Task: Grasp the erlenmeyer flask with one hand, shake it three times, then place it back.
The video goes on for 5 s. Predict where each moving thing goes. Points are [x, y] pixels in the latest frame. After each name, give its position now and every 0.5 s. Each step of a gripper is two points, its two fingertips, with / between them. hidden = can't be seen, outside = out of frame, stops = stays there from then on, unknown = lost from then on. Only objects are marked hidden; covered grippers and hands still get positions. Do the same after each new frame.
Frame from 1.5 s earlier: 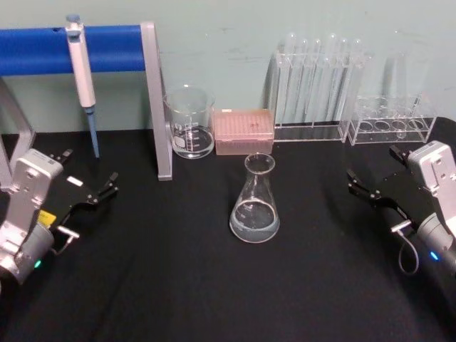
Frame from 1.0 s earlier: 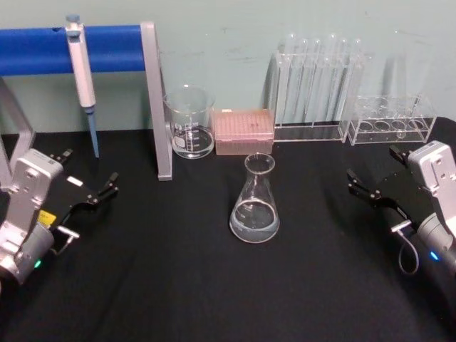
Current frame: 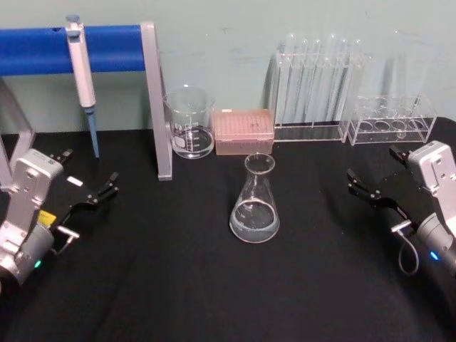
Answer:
robot's right gripper: [355, 174]/[395, 151] [347, 171]/[387, 150] [328, 181]/[363, 159] [303, 196]/[336, 170] [272, 203]/[303, 175] [253, 196]/[285, 168] [245, 187]/[277, 161] [239, 187]/[270, 160] [238, 186]/[270, 160] [243, 182]/[265, 164] [247, 179]/[261, 167]

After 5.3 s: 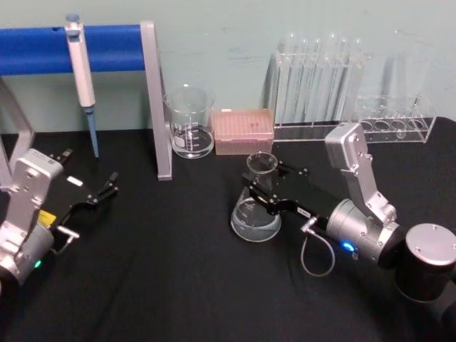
glass erlenmeyer flask: [257, 201] [264, 178] [271, 160] [275, 150] [273, 151] [273, 152] [260, 162] [243, 185] [228, 212] [217, 229] [240, 182]
robot's right gripper: [249, 178]/[264, 166] [257, 152]/[272, 140] [268, 125]/[284, 112] [269, 123]/[286, 111] [267, 124]/[283, 112] [267, 125]/[283, 113] [258, 131]/[274, 118] [227, 168]/[239, 150] [211, 204]/[218, 182] [208, 212]/[214, 189] [229, 159]/[242, 143]

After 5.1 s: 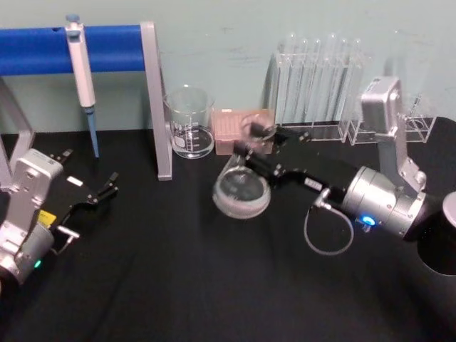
glass erlenmeyer flask: [247, 170] [290, 143] [316, 136] [323, 135] [306, 141] [264, 163] [246, 188] [229, 214] [214, 235] [217, 229] [234, 194]
robot's right gripper: [242, 144]/[256, 130] [288, 115]/[306, 105] [313, 108]/[333, 101] [321, 107]/[341, 101] [302, 114]/[321, 106] [257, 138]/[273, 125] [224, 171]/[236, 153] [209, 201]/[219, 180] [206, 216]/[213, 193] [208, 209]/[216, 187] [225, 171]/[237, 153]

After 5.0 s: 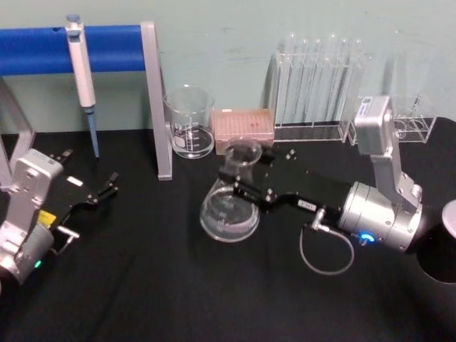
glass erlenmeyer flask: [234, 194] [268, 157] [310, 137] [335, 132] [331, 134] [308, 142] [279, 157] [261, 172] [254, 185] [246, 191] [238, 190]
robot's right gripper: [225, 171]/[237, 153] [266, 129]/[282, 117] [312, 108]/[332, 101] [340, 101]/[361, 98] [333, 104]/[353, 100] [307, 113]/[326, 107] [273, 130]/[290, 120] [254, 147]/[270, 134] [246, 160]/[261, 147] [237, 166]/[252, 154] [229, 165]/[243, 154]

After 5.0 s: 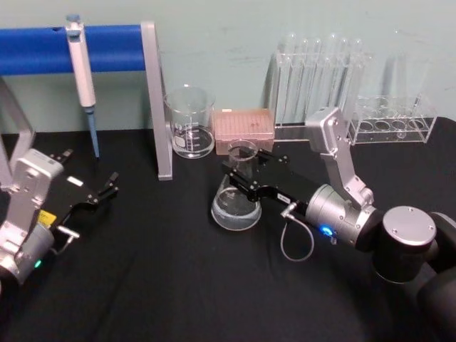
robot's right gripper: [229, 165]/[243, 154] [225, 167]/[239, 156] [225, 169]/[239, 158] [226, 170]/[240, 159] [223, 174]/[244, 158] [219, 178]/[249, 154] [228, 184]/[258, 159] [249, 194]/[278, 166] [269, 182]/[299, 154] [301, 130]/[341, 114] [311, 142]/[351, 131]

